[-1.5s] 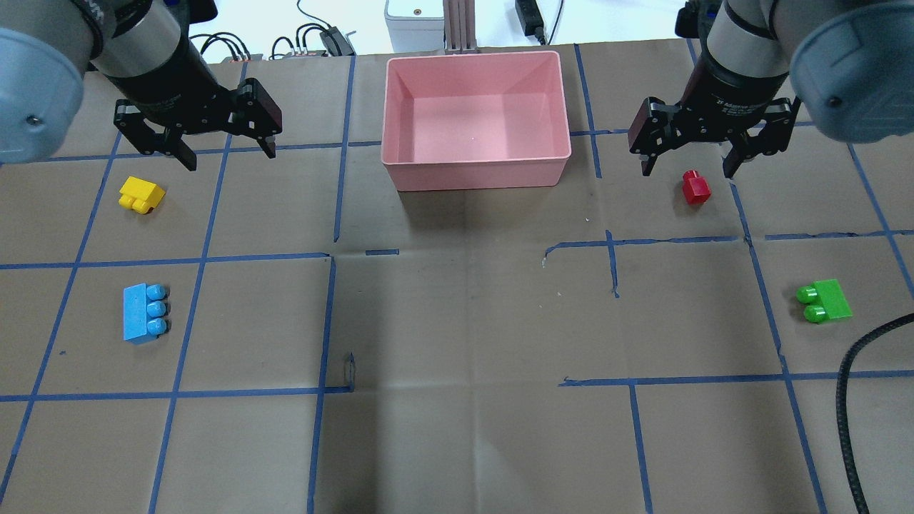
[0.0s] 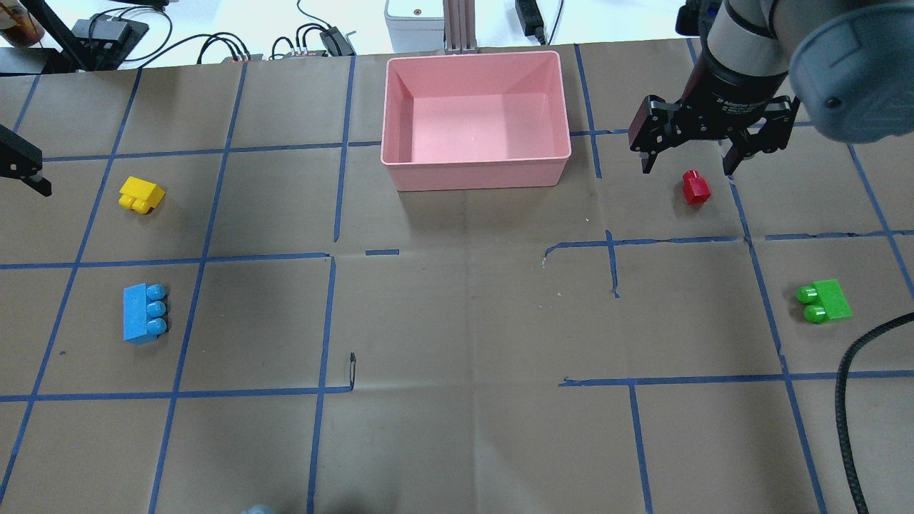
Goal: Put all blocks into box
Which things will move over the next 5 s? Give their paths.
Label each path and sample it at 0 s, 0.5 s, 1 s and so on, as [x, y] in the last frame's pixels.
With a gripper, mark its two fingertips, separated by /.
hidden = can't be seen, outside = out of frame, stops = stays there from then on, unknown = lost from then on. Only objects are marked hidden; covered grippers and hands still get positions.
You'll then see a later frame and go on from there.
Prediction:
blue block: [144, 311] [144, 311] [144, 311] [144, 311] [144, 311] [146, 313] [141, 315] [112, 299] [42, 242] [100, 156] [254, 93]
robot's left gripper: outside/[51, 193] [33, 257]/[92, 229] [89, 284]/[142, 260] [116, 296]/[165, 276] [128, 307]/[175, 289] [133, 310]/[175, 294] [132, 312]/[165, 300] [104, 298]/[139, 287] [30, 240]/[71, 227] [79, 151]/[120, 143] [247, 78]/[283, 75]
robot's right gripper: [647, 169]/[721, 171] [656, 166]/[730, 165] [767, 158]/[841, 154] [812, 200]/[880, 196] [793, 241]/[858, 238] [837, 257]/[904, 253] [841, 280]/[904, 278] [814, 291]/[872, 286] [800, 294]/[854, 288] [793, 299]/[845, 293] [793, 301]/[845, 295]

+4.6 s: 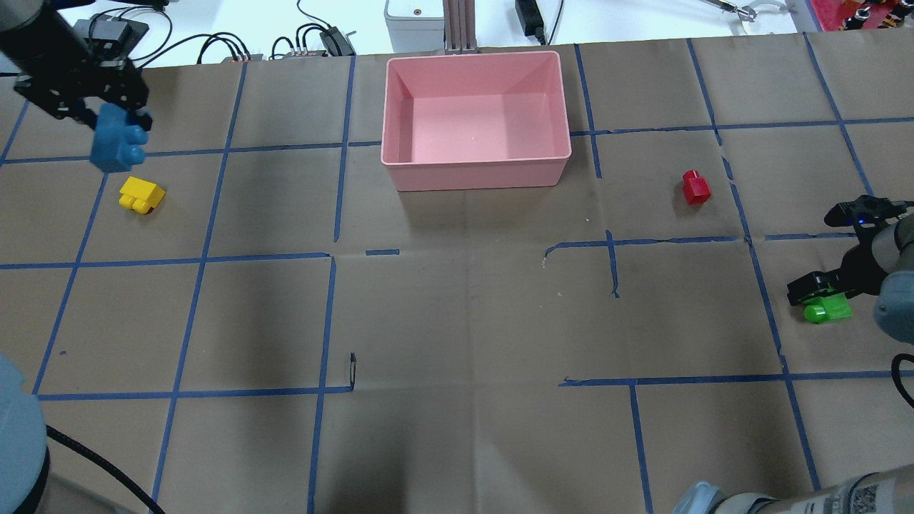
blue block: [119, 137] [293, 84] [398, 83] [442, 112] [442, 133] stops
green block: [824, 301] [825, 302] [829, 300] [843, 287] [850, 231] [807, 169] [675, 138] [555, 110] [505, 90] [494, 88] [492, 109]
robot's left gripper: [111, 132]/[150, 126] [285, 68]/[321, 66] [403, 66]/[437, 62] [431, 95]/[464, 93] [408, 69]/[459, 65] [298, 50]/[360, 45] [174, 111]/[236, 106] [77, 141]/[136, 128] [27, 153]/[85, 128] [28, 163]/[72, 125] [72, 179]/[102, 141]
robot's right gripper: [793, 299]/[845, 294] [793, 301]/[845, 295] [801, 304]/[837, 299] [816, 290]/[851, 283] [840, 238]/[877, 228] [784, 172]/[819, 155] [644, 141]/[678, 129] [523, 114]/[556, 111] [478, 88]/[508, 88] [472, 81]/[507, 80] [479, 75]/[526, 74]

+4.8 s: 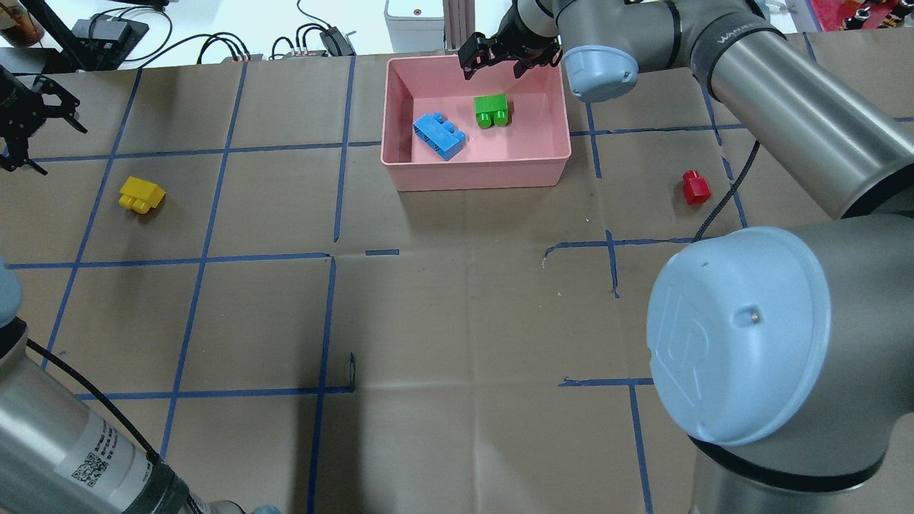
yellow block: [141, 194] [141, 194] [141, 194] [141, 194] [138, 194] [157, 171] [195, 129] [232, 88] [350, 81] [422, 97] [450, 117]
red block: [695, 187] [695, 187] [695, 187] [695, 187] [695, 187] [695, 185] [695, 181] [694, 178] [682, 128] [657, 90] [614, 86]
robot's left gripper: [44, 171]/[80, 132] [101, 191]/[128, 154] [128, 215]/[152, 177] [129, 222]/[153, 185] [134, 216]/[150, 192] [116, 196]/[135, 172] [98, 141]/[125, 118] [199, 101]/[231, 83] [341, 93]/[373, 77] [416, 111]/[444, 97] [404, 100]/[446, 77]
robot's right gripper: [469, 76]/[515, 75] [529, 77]/[577, 77] [640, 112]/[693, 108] [663, 164]/[713, 163] [683, 190]/[732, 192] [681, 188]/[729, 189] [679, 191]/[714, 192] [681, 187]/[699, 186] [670, 136]/[688, 133] [644, 92]/[663, 87] [598, 92]/[618, 88]

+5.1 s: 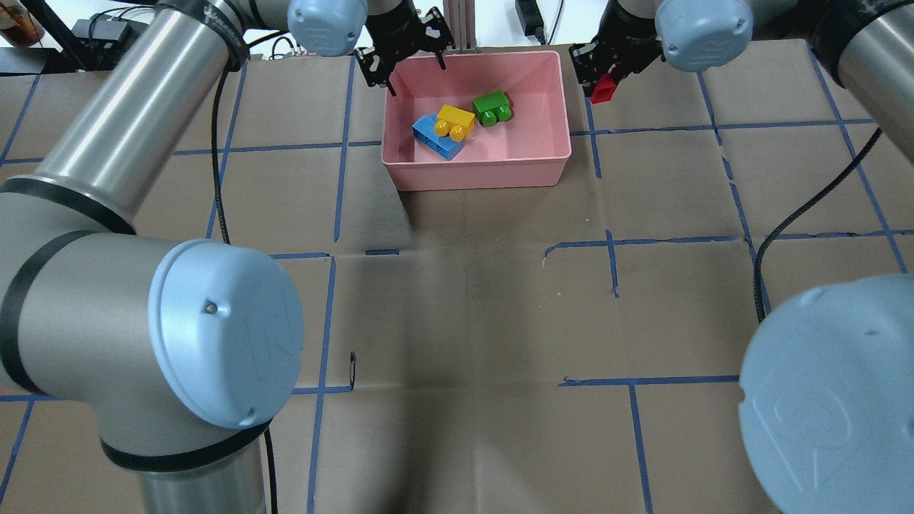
red block: [603, 87] [518, 92] [460, 101] [430, 136] [407, 161] stops
robot's left gripper: [392, 91]/[437, 67] [312, 84]/[367, 65] [222, 131]/[290, 127] [232, 132]/[302, 133] [237, 131]/[307, 131] [232, 137]/[298, 138] [214, 134]/[281, 135] stops
robot's right gripper: [585, 94]/[604, 91] [497, 100]/[515, 102] [452, 88]/[480, 94] [466, 112]/[517, 120] [495, 119]/[550, 123] [541, 140]/[608, 134] [570, 168]/[648, 155] [598, 205]/[683, 191] [617, 221]/[702, 208] stops

